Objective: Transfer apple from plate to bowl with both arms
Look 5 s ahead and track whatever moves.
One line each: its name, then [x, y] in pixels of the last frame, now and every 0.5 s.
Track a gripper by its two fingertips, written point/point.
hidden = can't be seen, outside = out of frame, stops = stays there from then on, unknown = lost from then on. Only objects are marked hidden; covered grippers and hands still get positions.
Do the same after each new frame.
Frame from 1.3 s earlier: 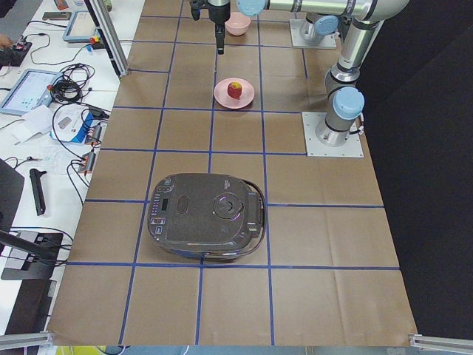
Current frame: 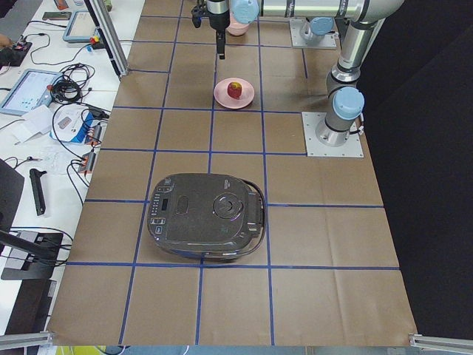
red-yellow apple: [234, 90] [234, 90] [234, 90] [234, 90] [233, 88] [233, 87] [239, 72] [239, 61] [234, 54] [228, 47] [228, 47]
pink bowl: [237, 24] [237, 24] [237, 24] [237, 24] hidden hidden [229, 52] stops
left gripper: [222, 59]/[221, 50] [226, 73]/[225, 64] [230, 87]/[230, 78] [232, 93]/[232, 85] [231, 92]/[231, 84] [230, 91]/[230, 83] [237, 77]/[237, 69] [239, 66]/[238, 58] [235, 57]/[234, 50] [231, 49]/[229, 43] [232, 46]/[230, 40]
right gripper: outside outside outside [234, 21]/[234, 17] [231, 26]/[230, 22] [227, 31]/[227, 27] [227, 36]/[227, 32] outside outside outside outside

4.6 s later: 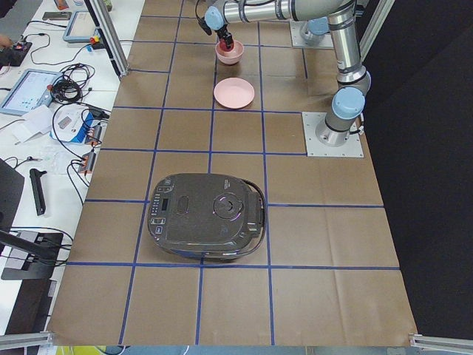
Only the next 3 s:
left gripper: [230, 47]/[228, 41] [232, 46]/[231, 40] [234, 46]/[233, 39] [232, 45]/[231, 38] [227, 49]/[226, 41] [221, 52]/[222, 44] [217, 51]/[217, 43]

